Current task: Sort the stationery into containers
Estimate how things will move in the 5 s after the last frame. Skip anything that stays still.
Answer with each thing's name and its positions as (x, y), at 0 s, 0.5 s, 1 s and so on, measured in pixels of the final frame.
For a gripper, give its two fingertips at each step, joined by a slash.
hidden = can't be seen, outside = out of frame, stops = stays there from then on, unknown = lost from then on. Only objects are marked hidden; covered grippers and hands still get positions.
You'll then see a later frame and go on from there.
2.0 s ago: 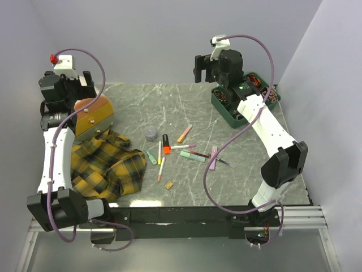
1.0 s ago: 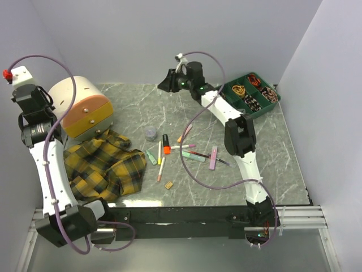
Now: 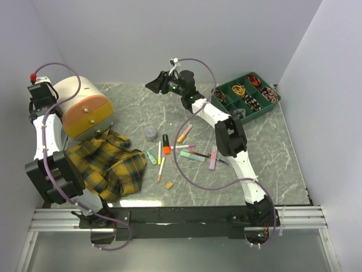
round cream drawer cabinet: (81, 108) (84, 106) (90, 97) (96, 93) (95, 93) (95, 93) (95, 93) (95, 93) (95, 93) (97, 92) (117, 87)
grey-green drawer: (92, 128) (94, 125) (100, 115) (107, 110) (107, 110) (107, 110) (107, 110) (107, 110) (107, 110) (108, 109) (124, 107)
robot's left gripper: (46, 114)/(46, 114) (46, 114)/(46, 114) (58, 99)/(58, 99) (72, 79)/(72, 79) (58, 58)/(58, 58) (63, 65)/(63, 65) (78, 66)/(78, 66) (98, 65)/(98, 65) (58, 64)/(58, 64) (61, 72)/(61, 72) (96, 80)/(96, 80)
robot's right gripper: (145, 86)/(150, 85) (135, 93)/(141, 93) (142, 89)/(148, 89) (146, 98)/(152, 99) (161, 91)/(167, 92) (162, 95)/(168, 96) (162, 96)/(168, 96) (164, 98)/(170, 98) stops

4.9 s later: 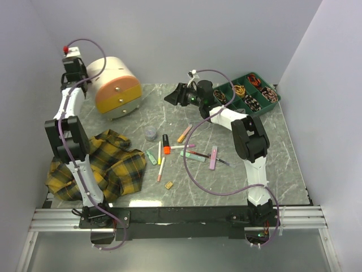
round cream drawer cabinet: (114, 88) (128, 86) (133, 85) (137, 84) stops
grey-green drawer: (121, 107) (134, 106) (141, 104) (148, 101) (149, 101) stops
robot's left gripper: (83, 78)/(83, 78) (100, 91)/(100, 91) (115, 107)/(115, 107) (132, 109)/(132, 109) (112, 95)/(130, 94) (88, 75)/(104, 70) (90, 71)/(105, 67) (95, 71)/(110, 67) stops
robot's right gripper: (165, 98)/(172, 98) (167, 97)/(174, 96) (172, 82)/(179, 81) (174, 91)/(182, 91) (169, 95)/(176, 100) (159, 99)/(164, 103) (156, 101)/(160, 104) (153, 100)/(157, 103) (152, 103)/(156, 106) stops

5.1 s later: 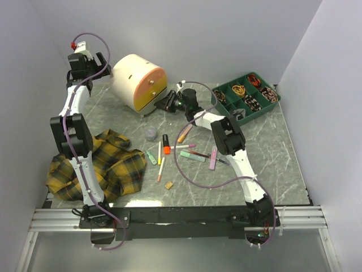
grey-green drawer: (152, 101) (157, 103) (161, 105) (164, 106) stops
robot's left gripper: (95, 71)/(111, 67) (95, 73)/(111, 69) (92, 74)/(107, 69) (87, 71)/(104, 66) (85, 67)/(102, 63) (83, 78)/(102, 73) (91, 103)/(110, 99) (89, 107)/(108, 103) (80, 107)/(101, 103) (75, 110)/(96, 105) (74, 110)/(95, 105)
robot's right gripper: (155, 105)/(157, 106) (162, 108)/(164, 109) (168, 110)/(170, 111) (172, 113)/(174, 114) (174, 116)/(178, 119) (183, 114)/(190, 107) (181, 149)/(172, 132) (175, 157)/(164, 145) (176, 184)/(169, 175) (170, 183)/(164, 174) (170, 186)/(163, 177)

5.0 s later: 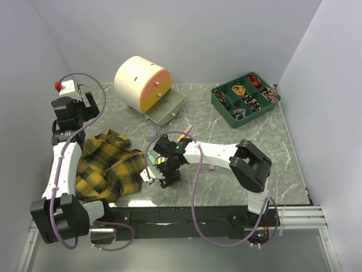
robot's left gripper: (74, 110)/(95, 105) (74, 112)/(95, 106) (75, 113)/(95, 108) (72, 109)/(93, 103) (78, 113)/(97, 106) (67, 117)/(87, 109) (65, 112)/(86, 104) (65, 112)/(85, 104) (65, 118)/(85, 111) (71, 117)/(92, 111) (70, 118)/(91, 112)
robot's right gripper: (170, 186)/(163, 177) (170, 189)/(164, 181) (169, 189)/(166, 185) (162, 167)/(161, 163) (159, 103)/(160, 99) (162, 108)/(163, 105) (161, 112)/(165, 103) (158, 128)/(163, 120) (147, 159)/(153, 153) (147, 160)/(153, 154) (151, 156)/(151, 156)

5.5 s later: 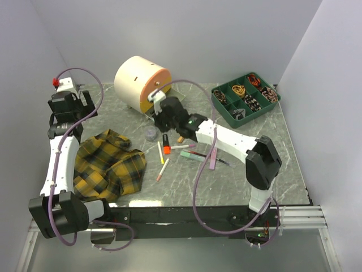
robot's left gripper: (69, 113)/(91, 107) (72, 111)/(92, 105) (72, 111)/(93, 104) (72, 111)/(92, 105) (73, 111)/(93, 104) (87, 92)/(100, 88) (110, 87)/(110, 87) (115, 85)/(115, 85) (117, 86)/(117, 86) stops
robot's right gripper: (157, 124)/(160, 122) (167, 109)/(170, 107) (166, 102)/(169, 100) (164, 107)/(170, 103) (169, 108)/(175, 106) (175, 114)/(175, 114) (174, 119)/(174, 119) (172, 112)/(172, 112) (167, 103)/(167, 103) (164, 100)/(164, 100) (175, 95)/(175, 95)

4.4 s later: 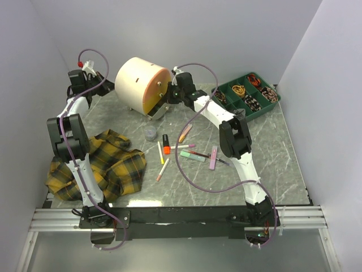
round cream drawer cabinet: (144, 87) (144, 87) (144, 87) (144, 87) (144, 87) (144, 87) (145, 90) (148, 92) stops
grey-green drawer: (158, 104) (159, 104) (159, 104) (157, 104) (156, 104) (155, 104) (158, 106) (163, 107) stops
robot's left gripper: (118, 86)/(118, 86) (118, 86)/(118, 86) (118, 87)/(118, 87) (118, 87)/(118, 87) (118, 88)/(118, 87) (118, 88)/(118, 87) (123, 90)/(123, 89) (109, 101)/(121, 95) (86, 104)/(100, 98) (87, 105)/(101, 99) (88, 107)/(102, 102)
robot's right gripper: (164, 100)/(164, 100) (173, 95)/(173, 95) (174, 100)/(174, 100) (168, 103)/(168, 103) (165, 101)/(165, 101) (161, 101)/(161, 101) (178, 108)/(185, 111) (172, 91)/(176, 93) (180, 90)/(184, 94) (175, 90)/(178, 94) (171, 94)/(174, 97)

